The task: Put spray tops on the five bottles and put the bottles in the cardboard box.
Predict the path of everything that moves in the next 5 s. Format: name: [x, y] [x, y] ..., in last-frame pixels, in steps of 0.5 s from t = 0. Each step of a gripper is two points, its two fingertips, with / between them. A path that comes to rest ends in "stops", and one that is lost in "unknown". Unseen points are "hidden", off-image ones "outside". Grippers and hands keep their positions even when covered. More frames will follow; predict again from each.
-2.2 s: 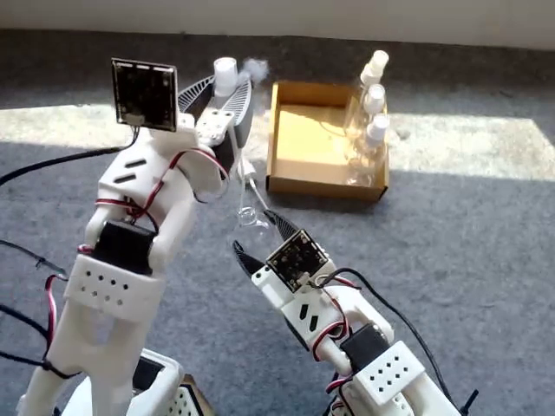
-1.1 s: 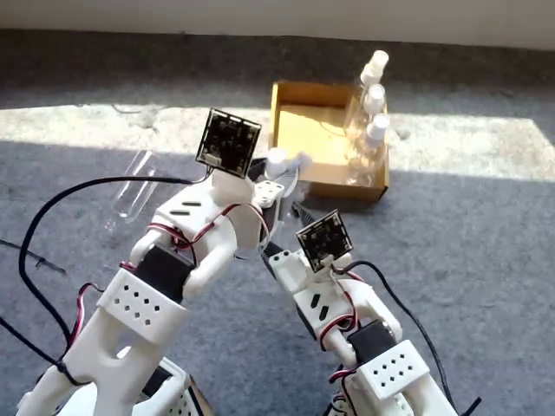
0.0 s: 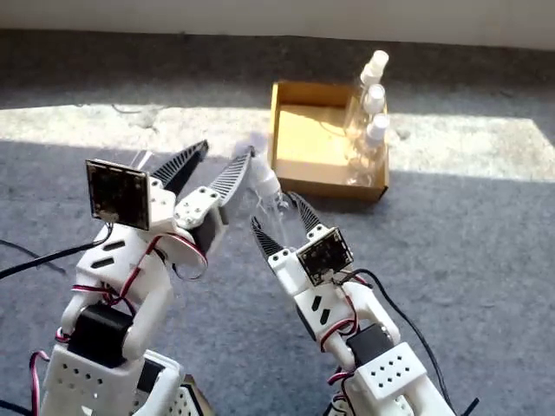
clear plastic bottle: [282, 224] [282, 222] [282, 222] [281, 224] [281, 224] [281, 225] [284, 216] [300, 172] [299, 159] [302, 188] [303, 205]
white spray top with tube: [269, 187] [274, 187] [276, 186] [272, 186] [272, 187] [273, 189] [278, 179] [302, 127] [307, 107] [312, 139] [311, 159]
left gripper: [206, 141]/[252, 148] [221, 145]/[263, 153] [228, 140]/[269, 148] [214, 110]/[261, 118] [231, 134]/[274, 142] [239, 154]/[281, 164] [232, 167]/[272, 179] [160, 171]/[219, 177] [214, 187]/[267, 218] [248, 197]/[295, 238] [261, 206]/[302, 250]
right gripper: [253, 218]/[288, 192] [255, 215]/[290, 189] [256, 213]/[292, 188] [255, 218]/[290, 192] [255, 218]/[290, 193] [253, 221]/[289, 193] [257, 210]/[294, 184] [277, 156]/[318, 135] [279, 139]/[320, 123] [281, 170]/[324, 155] [280, 187]/[324, 174]

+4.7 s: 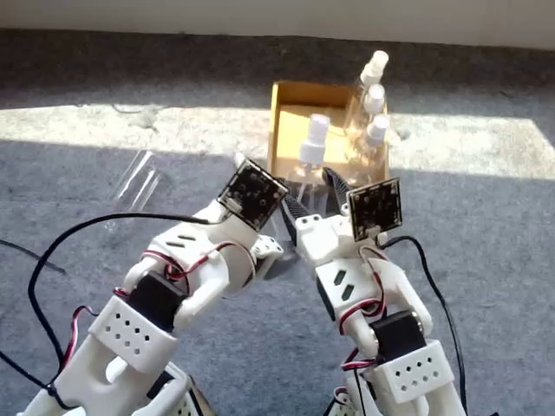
clear plastic bottle: [302, 199] [304, 208] [302, 208] [300, 208] [290, 110] [293, 95] [294, 96] [294, 97] [295, 99] [297, 101] [301, 102]
white spray top with tube: [312, 152] [310, 165] [310, 165] [310, 165] [293, 64] [296, 50] [300, 52] [304, 55] [302, 56] [304, 58] [308, 60]
left gripper: [258, 204]/[301, 249] [263, 208]/[304, 251] [268, 196]/[300, 247] [272, 184]/[297, 244] [245, 223]/[293, 263] stops
right gripper: [281, 183]/[325, 168] [279, 190]/[323, 179] [278, 189]/[323, 175] [277, 189]/[323, 171] [265, 88]/[310, 68] [271, 74]/[312, 58] [275, 75]/[315, 63] [279, 75]/[317, 68] [279, 78]/[316, 68] [281, 80]/[320, 70] [283, 82]/[326, 71]

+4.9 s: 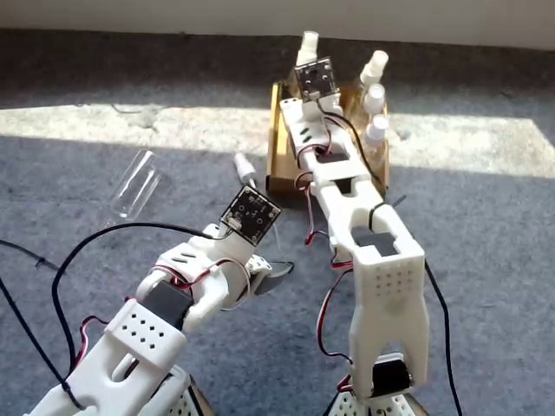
white spray top with tube: [307, 60] [312, 59] [314, 64] [315, 71] hidden hidden hidden [310, 70] stops
clear plastic bottle: [134, 189] [134, 189] [134, 189] [134, 189] [134, 189] [134, 189] [134, 189] [134, 189] [134, 189] [140, 197] [168, 229]
left gripper: [245, 224]/[293, 264] [245, 224]/[293, 264] [245, 224]/[293, 264] [245, 224]/[293, 264] [245, 224]/[293, 264] [236, 219]/[287, 253] [160, 186]/[219, 206] [93, 152]/[156, 162] [105, 158]/[160, 175] [127, 184]/[172, 214] [171, 214]/[196, 253]
right gripper: [283, 82]/[324, 71] [286, 82]/[331, 71] [287, 82]/[337, 72] [288, 76]/[341, 68] [290, 54]/[343, 48] [283, 21]/[341, 15] [298, 88]/[356, 75] [332, 200]/[384, 180] [354, 259]/[401, 239] [357, 278]/[404, 256] [361, 279]/[408, 258]

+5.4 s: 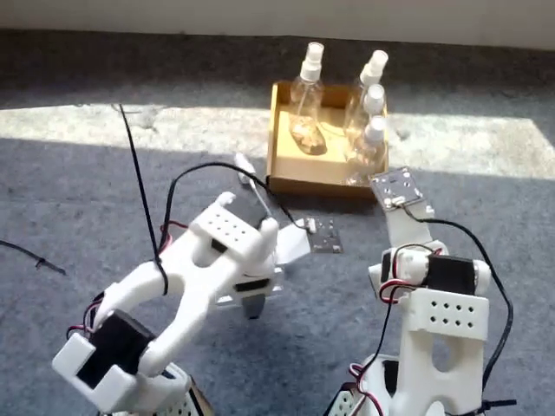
clear plastic bottle: [237, 290] [250, 291] [256, 292] [254, 293] [254, 293] [254, 293] [254, 293] [254, 293] [254, 293] [254, 293] hidden
white spray top with tube: [253, 185] [253, 185] [253, 185] [253, 185] [253, 185] [253, 185] [245, 187] [214, 176] hidden hidden hidden
left gripper: [246, 270]/[253, 317] [258, 269]/[265, 325] [267, 242]/[278, 302] [254, 187]/[281, 227] [213, 153]/[264, 148] [220, 162]/[257, 153] [226, 166]/[249, 161] [205, 161]/[225, 159] [113, 145]/[133, 144] [72, 203]/[89, 206] [65, 221]/[82, 225]
right gripper: [376, 277]/[425, 262] [381, 277]/[430, 262] [383, 277]/[433, 263] [383, 277]/[432, 263] [382, 277]/[431, 263] [382, 277]/[431, 263] [382, 277]/[431, 263] [382, 277]/[431, 263] [352, 274]/[398, 250] [258, 294]/[278, 249] [234, 311]/[245, 260]

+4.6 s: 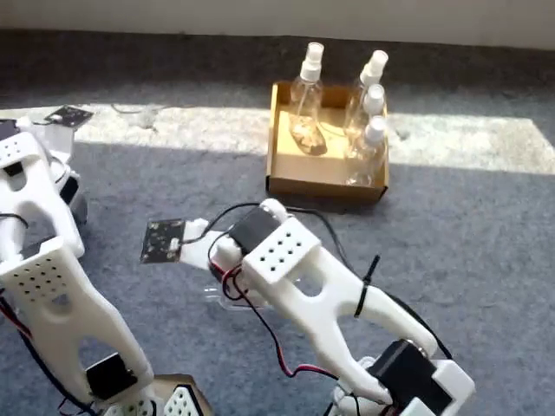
clear plastic bottle: [254, 293] hidden hidden hidden hidden [276, 282] hidden [279, 250] [257, 268] stops
white spray top with tube: hidden hidden hidden hidden hidden hidden hidden hidden [153, 171] [147, 176] [142, 184]
left gripper: [67, 218]/[83, 222] [65, 222]/[82, 226] [64, 224]/[81, 229] [64, 224]/[81, 229] [64, 224]/[81, 229] [63, 215]/[80, 220] [100, 179]/[121, 182] [152, 145]/[178, 147] [136, 132]/[165, 125] [122, 142]/[152, 133] [116, 154]/[146, 145]
right gripper: [236, 300]/[250, 250] [234, 314]/[244, 263] [231, 319]/[240, 271] [231, 314]/[240, 273] [235, 307]/[247, 270] [238, 276]/[262, 245] [240, 243]/[270, 215] [238, 241]/[267, 216] [211, 263]/[234, 237] [205, 270]/[226, 242] [206, 267]/[228, 239]

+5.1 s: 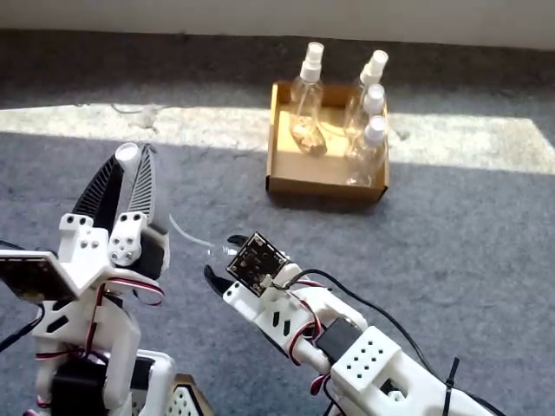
clear plastic bottle: [254, 270] [254, 270] [258, 253] [258, 244] [257, 243] [257, 244] [256, 250] [255, 254] [257, 251] stops
white spray top with tube: [144, 185] [171, 197] [208, 208] [229, 207] [236, 206] [237, 210] [230, 221] [225, 228] [228, 225] stops
left gripper: [118, 154]/[148, 146] [154, 166]/[182, 160] [190, 181]/[219, 178] [209, 189]/[245, 191] [218, 192]/[260, 204] [186, 183]/[233, 194] [154, 170]/[203, 174] [173, 172]/[220, 179] [162, 170]/[212, 177] [150, 163]/[201, 167] [176, 179]/[224, 191]
right gripper: [206, 267]/[228, 239] [206, 267]/[228, 239] [216, 248]/[244, 219] [219, 236]/[251, 208] [219, 231]/[251, 205] [219, 230]/[249, 205] [217, 239]/[242, 212] [215, 244]/[239, 216] [218, 241]/[243, 213] stops

